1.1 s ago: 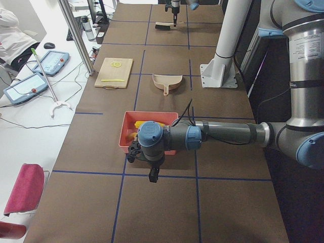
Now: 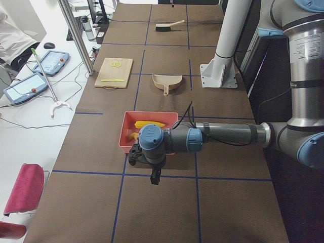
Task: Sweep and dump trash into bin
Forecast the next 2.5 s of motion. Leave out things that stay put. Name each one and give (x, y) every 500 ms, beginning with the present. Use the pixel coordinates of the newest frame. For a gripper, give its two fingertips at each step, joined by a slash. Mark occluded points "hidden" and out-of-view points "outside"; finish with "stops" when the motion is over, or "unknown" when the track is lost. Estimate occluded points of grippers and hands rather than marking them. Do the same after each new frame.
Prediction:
robot's right gripper: (174, 8)/(173, 3) (173, 1)/outside stops

